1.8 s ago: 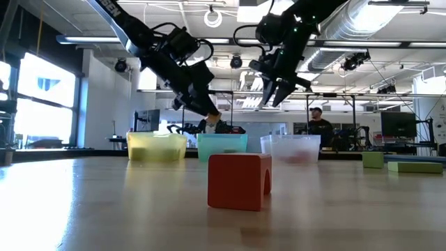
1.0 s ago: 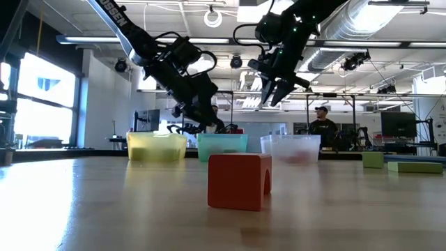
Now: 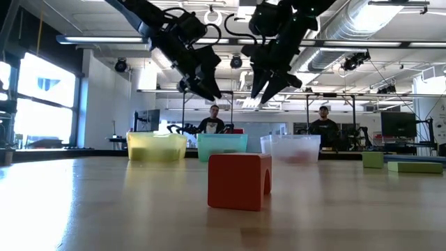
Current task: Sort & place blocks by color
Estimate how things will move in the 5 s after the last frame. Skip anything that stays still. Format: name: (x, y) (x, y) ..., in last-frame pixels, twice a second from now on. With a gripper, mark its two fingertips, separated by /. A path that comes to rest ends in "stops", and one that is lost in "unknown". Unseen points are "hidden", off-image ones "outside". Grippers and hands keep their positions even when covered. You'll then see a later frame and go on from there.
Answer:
red arch block: (240, 181) (240, 181) (240, 181) (240, 181) (240, 181) (240, 181) (240, 181) (238, 181) (230, 172) (218, 155) (213, 139)
robot's left gripper: (214, 100)/(220, 98) (197, 87)/(202, 84) (175, 87)/(179, 83) (153, 88)/(157, 83) (143, 80)/(149, 73) (130, 70)/(137, 61) (126, 67)/(134, 58) (128, 68)/(136, 60) (132, 69)/(139, 62) (145, 72)/(151, 69) (153, 73)/(156, 73)
robot's right gripper: (253, 98)/(261, 103) (246, 90)/(254, 96) (244, 76)/(252, 88) (252, 58)/(247, 72) (258, 27)/(234, 41) (271, 64)/(232, 68) (279, 121)/(231, 119) (280, 186)/(231, 176) (260, 185)/(237, 182) (231, 159)/(224, 156) (226, 145)/(227, 143)

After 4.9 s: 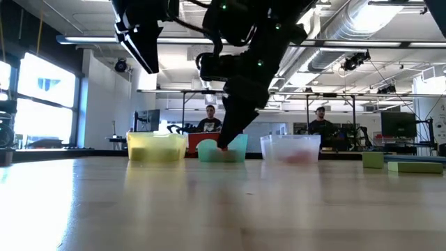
red arch block: (208, 142) (229, 125) (263, 114) (280, 126) (294, 146) (301, 156) stops
robot's left gripper: (152, 73)/(156, 73) (155, 74)/(157, 75) (155, 74)/(157, 75) (156, 74)/(158, 75) (154, 78)/(158, 80) (151, 82)/(154, 80) (144, 74)/(144, 70) (125, 62)/(120, 53) (86, 49)/(67, 29) (53, 41)/(5, 9) (2, 104)/outside
robot's right gripper: (223, 147)/(223, 145) (241, 124)/(244, 122) (269, 116)/(274, 112) (288, 129)/(293, 127) (285, 131)/(293, 130) (278, 127)/(291, 126) (272, 123)/(285, 123) (269, 122)/(280, 122) (267, 121)/(277, 122) (264, 121)/(274, 121) (263, 120)/(273, 121)

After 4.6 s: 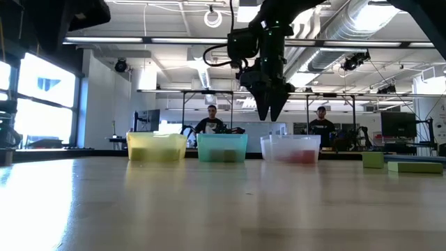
tan wooden block: hidden hidden hidden hidden (1, 170) (89, 147) (178, 124) (201, 117) (209, 113) (213, 128) (213, 155)
robot's left gripper: (45, 50)/outside outside outside outside outside (130, 138)/(124, 139) (190, 122)/(189, 123) (213, 112)/(213, 113) (215, 111)/(216, 112) (215, 110)/(216, 112) (216, 108)/(218, 110)
robot's right gripper: (263, 120)/(273, 121) (262, 120)/(273, 121) (262, 120)/(272, 121) (262, 120)/(272, 121) (262, 120)/(271, 121) (260, 114)/(269, 115) (260, 97)/(268, 98) (264, 97)/(273, 98) (261, 96)/(274, 97) (270, 94)/(283, 94) (277, 88)/(289, 86)

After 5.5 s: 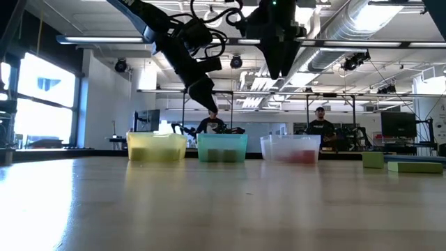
green cube: (373, 160) (373, 160) (373, 160) (373, 160) (373, 160) (350, 141) (313, 110) (292, 83) (270, 62) (252, 36) (247, 26)
robot's left gripper: (213, 108)/(216, 111) (214, 109)/(216, 111) (213, 109)/(217, 111) (216, 105)/(220, 106) (219, 104)/(223, 105) (221, 104)/(225, 104) (226, 102)/(228, 99) (229, 89)/(228, 80) (236, 62)/(232, 47) (240, 47)/(236, 31) (245, 32)/(240, 16)
robot's right gripper: (277, 82)/(286, 78) (338, 106)/(347, 98) (362, 126)/(376, 122) (365, 153)/(376, 150) (367, 163)/(376, 162) (353, 154)/(360, 156) (305, 110)/(311, 114) (285, 82)/(291, 86) (262, 59)/(267, 66) (245, 29)/(248, 37) (242, 20)/(245, 29)

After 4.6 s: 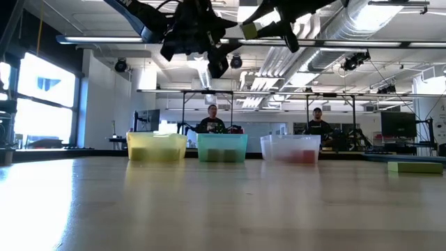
green cube: (249, 31) (247, 24) (244, 23) (242, 22) (241, 25) (239, 35) (226, 84) (203, 102) (182, 106) (170, 113) (168, 124)
robot's left gripper: (241, 43)/(237, 27) (245, 32)/(240, 15) (249, 29)/(244, 13) (247, 25)/(244, 18) (246, 24)/(243, 16) (244, 36)/(242, 28) (229, 88)/(231, 83) (202, 109)/(205, 107) (169, 112)/(173, 112) (165, 115)/(168, 116) (164, 123)/(168, 124)
robot's right gripper: (244, 25)/(247, 34) (242, 20)/(246, 29) (238, 19)/(242, 28) (237, 19)/(241, 28) (235, 15)/(244, 38) (237, 18)/(247, 40) (239, 24)/(249, 44) (249, 48)/(261, 65) (255, 56)/(266, 72) stops

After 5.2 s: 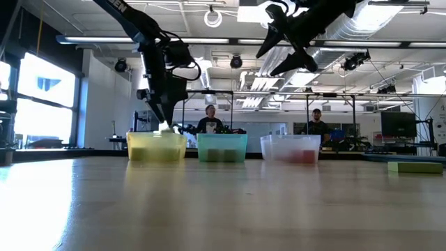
green cube: (166, 130) (168, 142) (169, 154) stops
red cylinder block: hidden hidden hidden hidden hidden hidden hidden hidden hidden (355, 106) (298, 105)
robot's left gripper: (164, 123)/(169, 124) (165, 122)/(172, 123) (189, 103)/(195, 102) (206, 93)/(210, 91) (209, 91)/(213, 89) (210, 91)/(215, 88) (216, 87)/(221, 83) (221, 84)/(226, 79) stops
robot's right gripper: (256, 58)/(269, 74) (280, 73)/(296, 87) (337, 90)/(354, 97) (399, 99)/(423, 106) outside outside outside outside outside (342, 112)/(355, 117) (274, 103)/(282, 107)

